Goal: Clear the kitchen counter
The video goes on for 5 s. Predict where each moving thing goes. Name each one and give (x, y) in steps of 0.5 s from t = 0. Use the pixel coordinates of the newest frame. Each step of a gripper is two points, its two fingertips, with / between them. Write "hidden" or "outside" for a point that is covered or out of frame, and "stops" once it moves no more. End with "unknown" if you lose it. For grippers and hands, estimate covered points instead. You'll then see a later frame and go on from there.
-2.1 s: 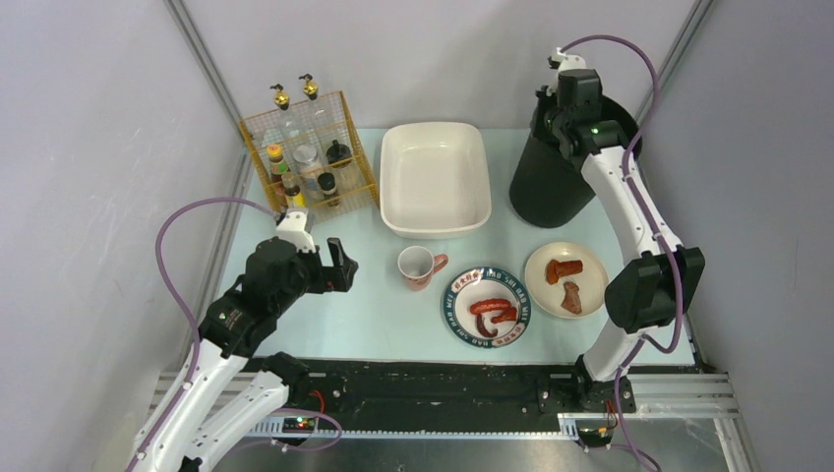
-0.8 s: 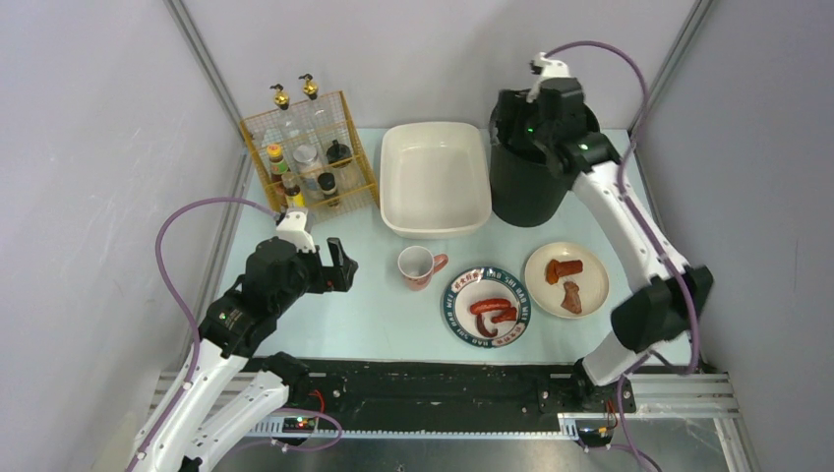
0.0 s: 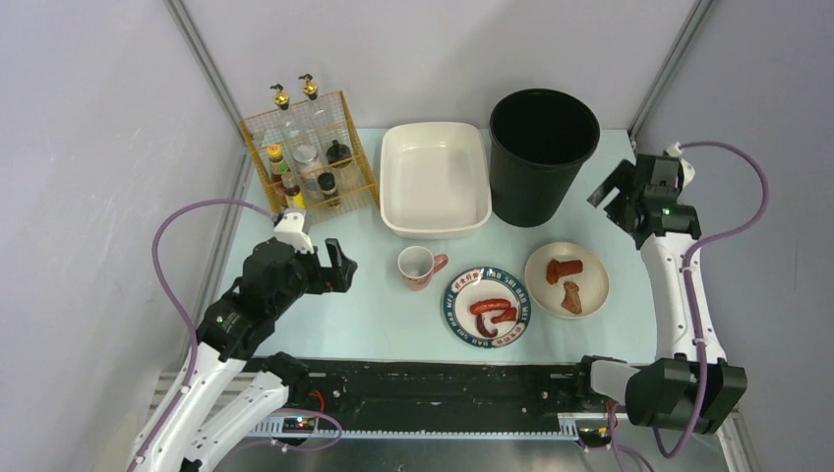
green-rimmed plate: (486, 306) (486, 306) (486, 306) (486, 306) (486, 306) (484, 304) (479, 299) (482, 299) (483, 299) (478, 277) (475, 240)
red sausage: (490, 305) (490, 305) (490, 305) (490, 305) (490, 305) (488, 303) (483, 297) (485, 296) (485, 296) (481, 274) (477, 238)
small red meat piece: (504, 316) (504, 316) (504, 316) (504, 316) (504, 316) (502, 312) (496, 305) (498, 304) (499, 302) (495, 281) (492, 246)
dark curved food piece: (483, 327) (483, 327) (483, 327) (483, 327) (483, 327) (482, 325) (477, 319) (480, 320) (482, 320) (478, 299) (472, 264)
robot's right gripper: (597, 200)/(629, 225) (547, 233)/(577, 251) (510, 270)/(538, 280) (516, 303)/(538, 317) (522, 324)/(536, 334) (517, 323)/(525, 330) (513, 316)/(513, 316) (516, 315)/(516, 315) (517, 311)/(517, 311) (518, 297)/(518, 297) (513, 261)/(513, 261)

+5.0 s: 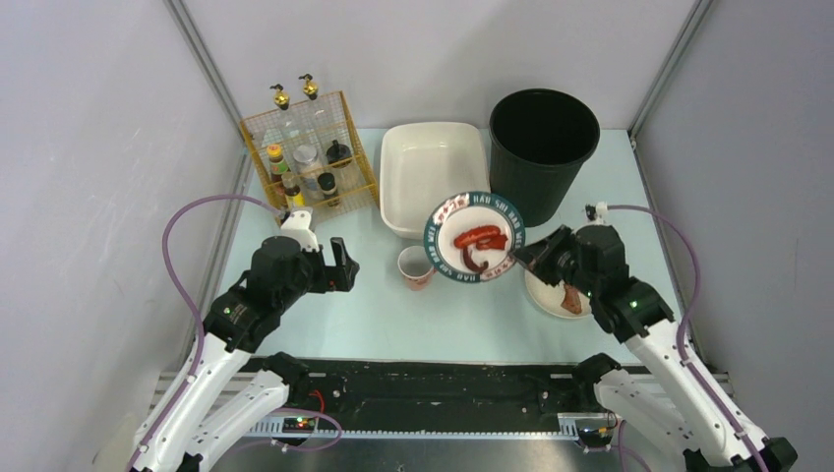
green-rimmed plate: (474, 236) (500, 158) (541, 108) (579, 92) (580, 93) (565, 75) (553, 74) (488, 104) (424, 134) (403, 162) (414, 173)
red sausage: (477, 235) (500, 159) (539, 110) (569, 100) (552, 121) (519, 130) hidden hidden hidden hidden hidden
small red meat piece: (491, 243) (515, 170) (552, 123) (579, 113) (558, 134) (521, 147) hidden hidden hidden hidden hidden
dark curved food piece: (472, 261) (493, 185) (528, 134) (559, 121) (564, 130) hidden hidden hidden hidden hidden hidden
robot's right gripper: (512, 252)/(512, 252) (533, 179)/(533, 179) (572, 135)/(572, 135) (611, 114)/(611, 114) (617, 119)/(617, 119) (598, 85)/(598, 85) (588, 73)/(588, 73) (520, 88)/(520, 88) (458, 139)/(458, 139) (436, 178)/(436, 178) (439, 195)/(439, 195)

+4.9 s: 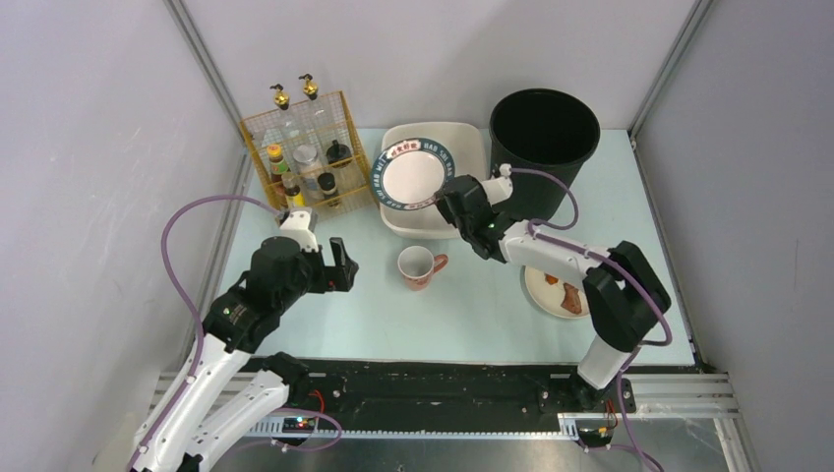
pink mug: (418, 267) (418, 267) (418, 267) (418, 267) (418, 267) (418, 267) (418, 267) (418, 267) (416, 266) (415, 259) (420, 225)
robot's right gripper: (439, 194)/(439, 194) (448, 193)/(448, 193) (443, 181)/(445, 184) (441, 171)/(444, 181) (432, 172)/(443, 183) (426, 202)/(445, 203) (425, 235)/(441, 231) (419, 257)/(434, 251) (427, 255)/(427, 254) (427, 254)/(427, 254) (437, 211)/(437, 211)

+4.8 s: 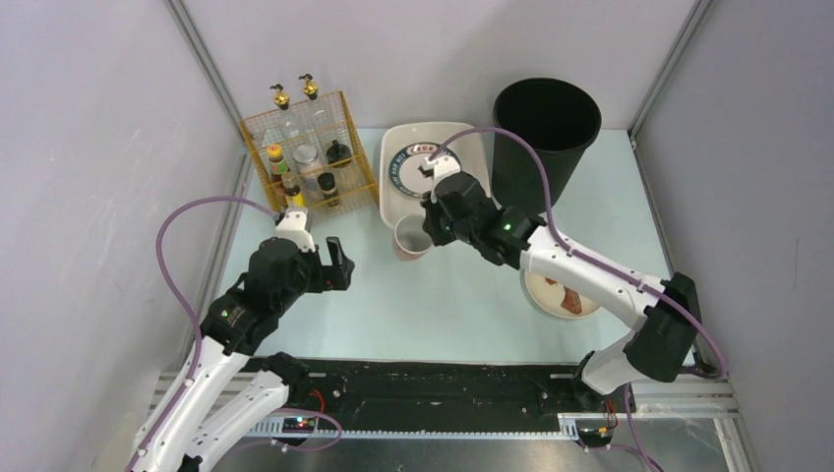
pink mug: (414, 237) (431, 196) (417, 201) (406, 206) stops
robot's right gripper: (428, 225)/(428, 225) (446, 188)/(446, 188) (430, 185)/(430, 185) (418, 198)/(418, 198) (413, 204)/(422, 201) (415, 195)/(435, 190) (468, 181)/(497, 180) (514, 236)/(539, 237) (520, 268)/(541, 268) (516, 280)/(530, 279) (524, 281)/(532, 280)

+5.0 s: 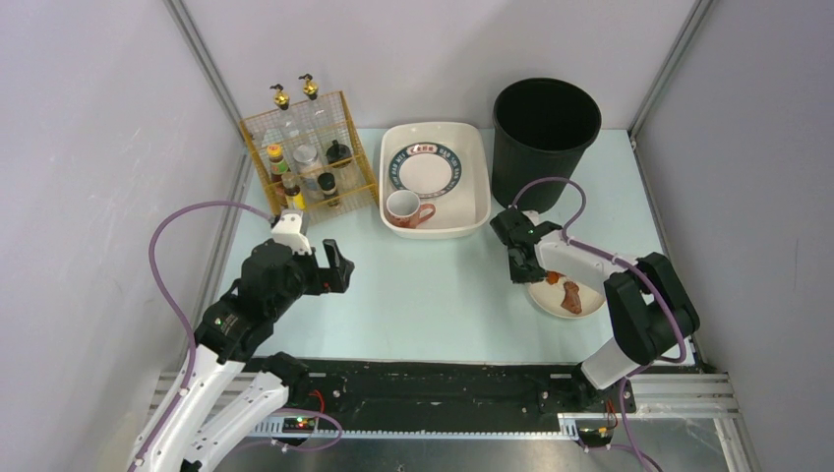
cream plate: (566, 279) (553, 279) (530, 278) (474, 277) (455, 281) (453, 283) stops
orange food piece: (553, 272) (539, 272) (514, 272) hidden hidden (439, 280) stops
brown meat piece: (571, 297) (558, 296) (535, 295) (484, 292) (469, 293) (468, 293) stops
robot's left gripper: (314, 263)/(352, 264) (314, 263)/(352, 264) (314, 263)/(352, 264) (313, 263)/(351, 263) (314, 263)/(352, 263) (314, 263)/(352, 263) (307, 261)/(345, 262) (282, 261)/(320, 260) stops
robot's right gripper: (525, 281)/(531, 280) (527, 282)/(527, 282) (493, 282)/(493, 282) (433, 286)/(433, 286) (414, 305)/(421, 301) (423, 284)/(440, 277) (476, 270)/(498, 267) (480, 275)/(501, 276) (482, 283)/(501, 288) (480, 283)/(485, 284) (487, 287)/(487, 287)

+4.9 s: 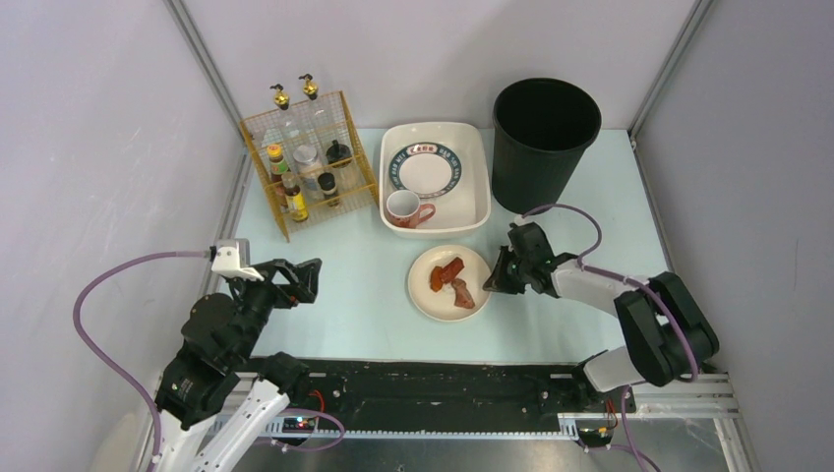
cream plate: (448, 283) (448, 278) (442, 224) (463, 152) (507, 98) (555, 76) (576, 85) (571, 86) (558, 69) (553, 47) (526, 29)
orange food piece: (437, 279) (433, 277) (424, 227) (438, 170) (477, 118) (523, 93) (546, 105) (544, 115) (523, 123) hidden hidden
reddish-brown rib piece: (452, 269) (449, 265) (441, 214) (453, 154) (493, 103) (541, 80) (562, 91) (556, 100) (540, 104) hidden hidden
brown meat piece: (461, 293) (462, 290) (456, 241) (471, 175) (508, 123) (551, 101) (572, 110) (562, 118) (546, 117) hidden hidden
robot's right gripper: (486, 287)/(486, 287) (488, 291)/(488, 291) (485, 225)/(485, 225) (499, 155)/(499, 155) (544, 106)/(544, 106) (598, 99)/(598, 99) (614, 106)/(614, 106) (610, 98)/(610, 98) (595, 75)/(595, 75) (590, 58)/(590, 58) (558, 45)/(558, 45)

